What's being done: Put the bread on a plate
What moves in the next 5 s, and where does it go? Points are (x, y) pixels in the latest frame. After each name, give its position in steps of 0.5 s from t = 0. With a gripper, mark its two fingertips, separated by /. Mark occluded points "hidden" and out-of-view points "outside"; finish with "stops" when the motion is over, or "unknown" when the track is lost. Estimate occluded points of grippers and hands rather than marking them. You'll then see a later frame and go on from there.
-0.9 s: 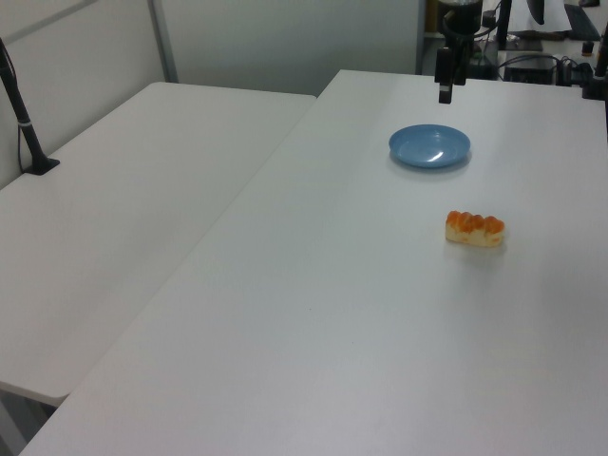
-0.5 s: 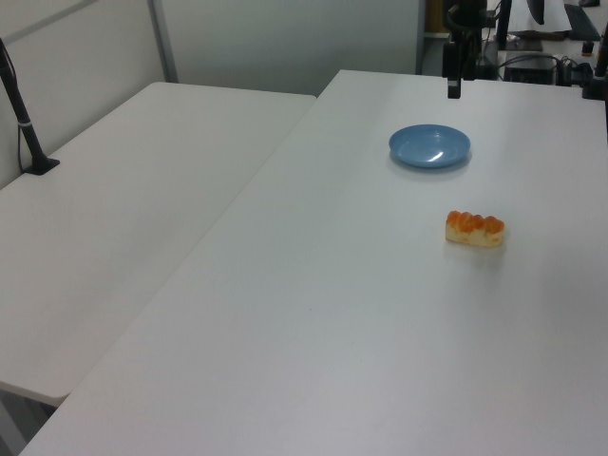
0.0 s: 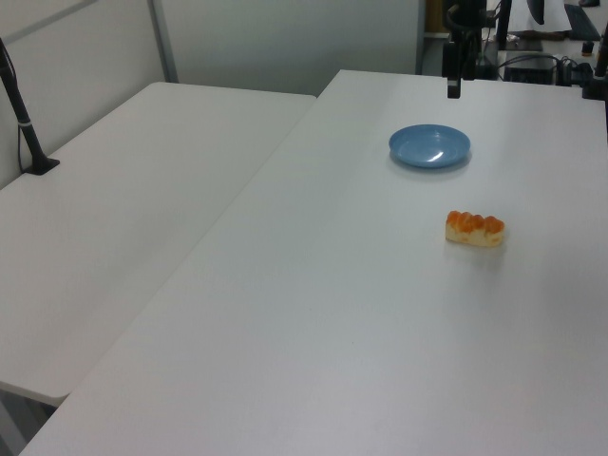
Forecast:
golden bread loaf: (475, 229) (475, 229) (475, 229) (475, 229) (475, 229) (469, 204) (452, 112) (438, 113) (432, 134) (427, 141) (427, 142)
gripper: (468, 83)/(454, 100) (466, 92)/(453, 110) (468, 147)/(460, 168) (473, 197)/(467, 221) (484, 218)/(480, 243) (474, 223)/(471, 232) (460, 114)/(456, 119) (442, 118)/(436, 123) (440, 135)/(429, 145) (440, 110)/(419, 127) (470, 56)/(450, 71)

